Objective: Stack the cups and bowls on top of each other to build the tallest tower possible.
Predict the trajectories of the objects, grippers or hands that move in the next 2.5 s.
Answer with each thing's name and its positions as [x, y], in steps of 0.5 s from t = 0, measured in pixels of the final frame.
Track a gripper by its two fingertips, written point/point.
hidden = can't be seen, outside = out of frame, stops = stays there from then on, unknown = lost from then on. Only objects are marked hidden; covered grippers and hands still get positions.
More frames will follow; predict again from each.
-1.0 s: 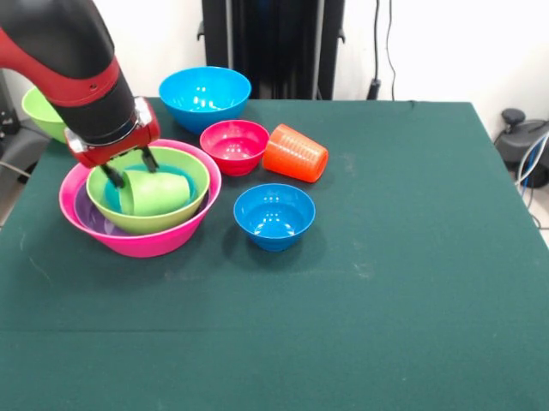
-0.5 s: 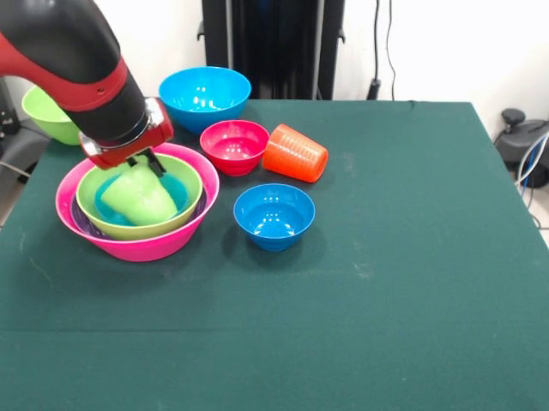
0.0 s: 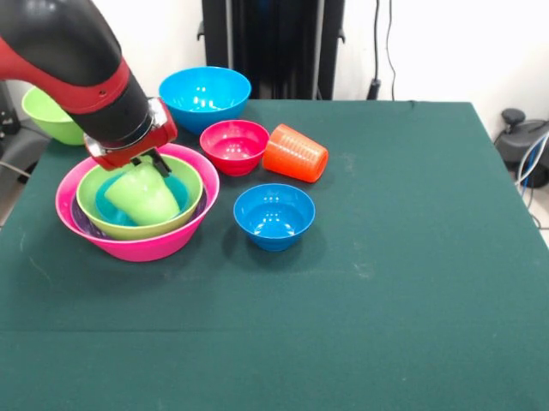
green cup: [142, 194] [146, 187] [146, 176] [136, 170] [123, 167] [103, 158]
gripper: [165, 176]/[164, 176] [169, 168]/[168, 168] [168, 153]/[168, 153] [160, 152]/[160, 152] [146, 150]/[146, 150] [131, 145]/[131, 145]

